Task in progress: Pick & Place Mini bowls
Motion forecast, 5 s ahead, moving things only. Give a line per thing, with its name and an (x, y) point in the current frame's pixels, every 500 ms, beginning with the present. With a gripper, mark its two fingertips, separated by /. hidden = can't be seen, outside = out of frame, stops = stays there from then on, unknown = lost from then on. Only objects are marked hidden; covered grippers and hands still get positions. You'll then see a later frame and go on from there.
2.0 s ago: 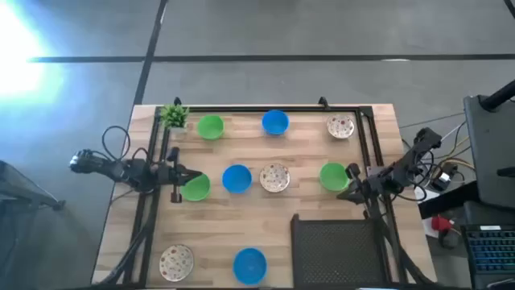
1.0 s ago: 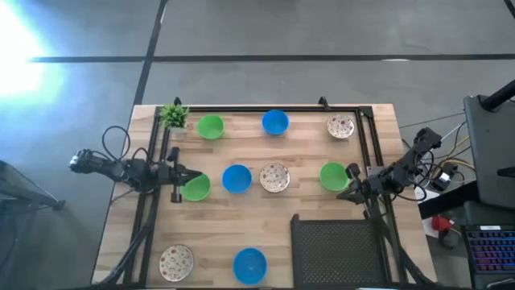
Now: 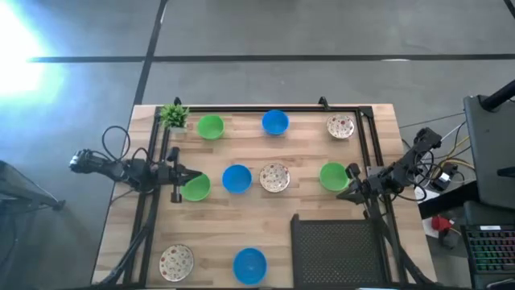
robot's left gripper: (202, 175)/(202, 175) (202, 175)/(202, 175) (202, 175)/(202, 175) (202, 175)/(202, 175) (202, 175)/(202, 175) (202, 174)/(202, 174) (200, 161)/(200, 161) (205, 151)/(205, 151) (210, 143)/(210, 143) (218, 141)/(218, 141) (221, 139)/(221, 139)
robot's right gripper: (337, 197)/(337, 197) (341, 193)/(341, 193) (348, 168)/(348, 168) (358, 143)/(358, 143) (357, 141)/(357, 141) (347, 153)/(347, 153) (346, 153)/(346, 153) (346, 152)/(346, 152) (347, 152)/(347, 152) (352, 144)/(352, 144) (351, 146)/(351, 146)

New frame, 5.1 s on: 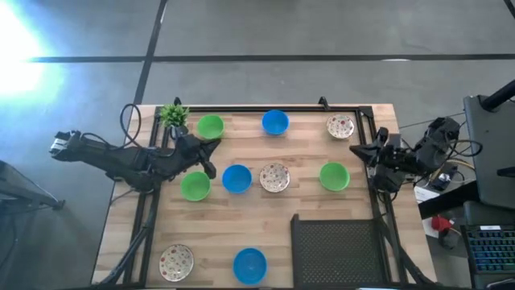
robot's right gripper: (349, 149)/(349, 149) (334, 157)/(334, 157) (322, 149)/(323, 149) (322, 140)/(322, 140) (327, 133)/(327, 133) (325, 130)/(325, 130) (322, 127)/(328, 125) (324, 132)/(332, 129) (324, 137)/(331, 133) (329, 133)/(330, 133) (329, 133)/(330, 132)

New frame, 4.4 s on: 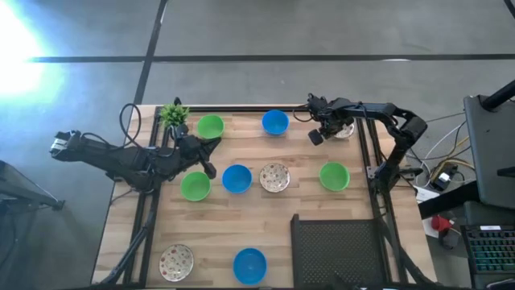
white patterned bowl: (340, 126) (340, 127) (339, 128) hidden hidden hidden hidden (347, 194) (359, 222) (361, 236) (364, 250)
robot's right gripper: (328, 134)/(330, 133) (330, 132)/(330, 132) (327, 136)/(327, 136) (327, 142)/(328, 141) (330, 153)/(330, 153) (331, 182)/(332, 182) (332, 193)/(332, 192) (343, 209)/(343, 209) (352, 235)/(352, 235) (354, 259)/(354, 259) (362, 274)/(362, 274)

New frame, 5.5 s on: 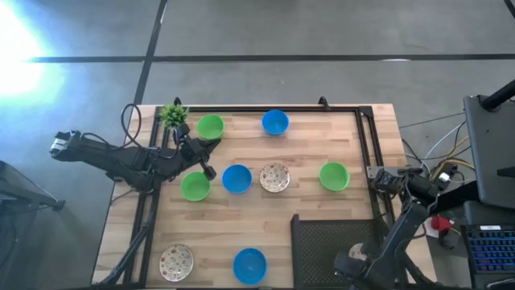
white patterned bowl: (364, 259) (367, 263) (368, 264) (367, 265) (367, 266) (368, 266) (369, 264) (369, 261) (370, 259) (371, 266) (372, 267)

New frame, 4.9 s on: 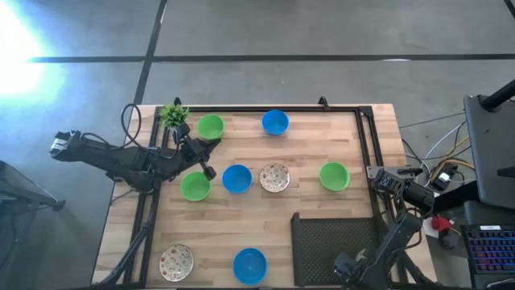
green bowl: (334, 176) (334, 176) (334, 176) (334, 176) (334, 176) (334, 176) (334, 176) (334, 177) (333, 178) (332, 179) (335, 198)
robot's right gripper: (360, 281)/(364, 274) (361, 285)/(365, 279) (352, 277)/(355, 272) (344, 242)/(347, 239) (336, 208)/(340, 205) (324, 185)/(328, 182) (322, 183)/(326, 181) (321, 186)/(325, 184) (325, 186)/(326, 185) (322, 186)/(322, 186) (325, 212)/(325, 212)

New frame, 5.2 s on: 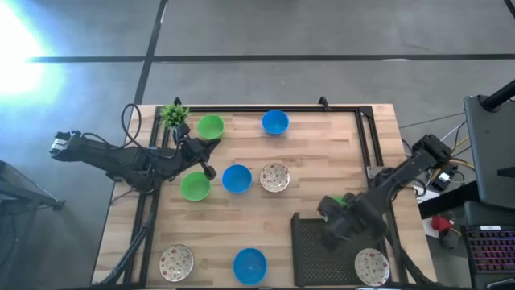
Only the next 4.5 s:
green bowl: (338, 210) (332, 236) (326, 255) (322, 263) stops
robot's left gripper: (221, 139)/(221, 139) (221, 139)/(221, 139) (221, 139)/(221, 139) (221, 139)/(221, 139) (221, 139)/(221, 139) (221, 139)/(221, 139) (221, 139)/(221, 139) (220, 140)/(220, 140) (221, 142)/(221, 142) (229, 153)/(229, 153)
robot's right gripper: (331, 224)/(331, 224) (331, 253)/(331, 253) (325, 273)/(325, 273) (322, 282)/(322, 282) (321, 284)/(321, 284) (321, 288)/(320, 282) (320, 288)/(321, 283) (321, 256)/(322, 254) (322, 214)/(322, 214) (319, 181)/(319, 181)

